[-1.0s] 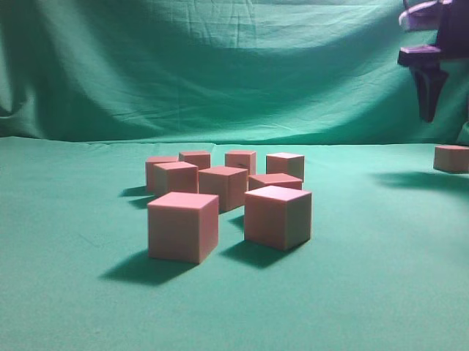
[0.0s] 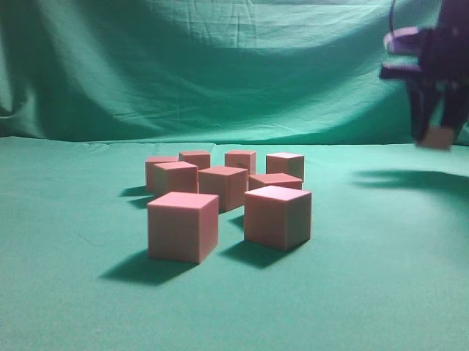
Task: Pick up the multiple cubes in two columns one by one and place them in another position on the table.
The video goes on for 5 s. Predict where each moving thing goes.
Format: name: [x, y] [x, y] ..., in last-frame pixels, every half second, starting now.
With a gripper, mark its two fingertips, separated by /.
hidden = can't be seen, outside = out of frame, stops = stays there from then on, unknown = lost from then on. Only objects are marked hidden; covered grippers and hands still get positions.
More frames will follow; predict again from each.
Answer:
pink cube: [435, 137] [297, 131] [159, 124] [113, 170] [109, 210] [120, 209] [127, 212] stops
black robot gripper: [418, 141]/[452, 140] [275, 137]/[316, 132] [131, 132]/[180, 125] [83, 178]/[134, 168] [79, 220]/[130, 207] [91, 218]/[144, 208] [67, 234]/[165, 215] [44, 234]/[156, 212] [35, 185]/[138, 173] [46, 53]/[128, 58] outside

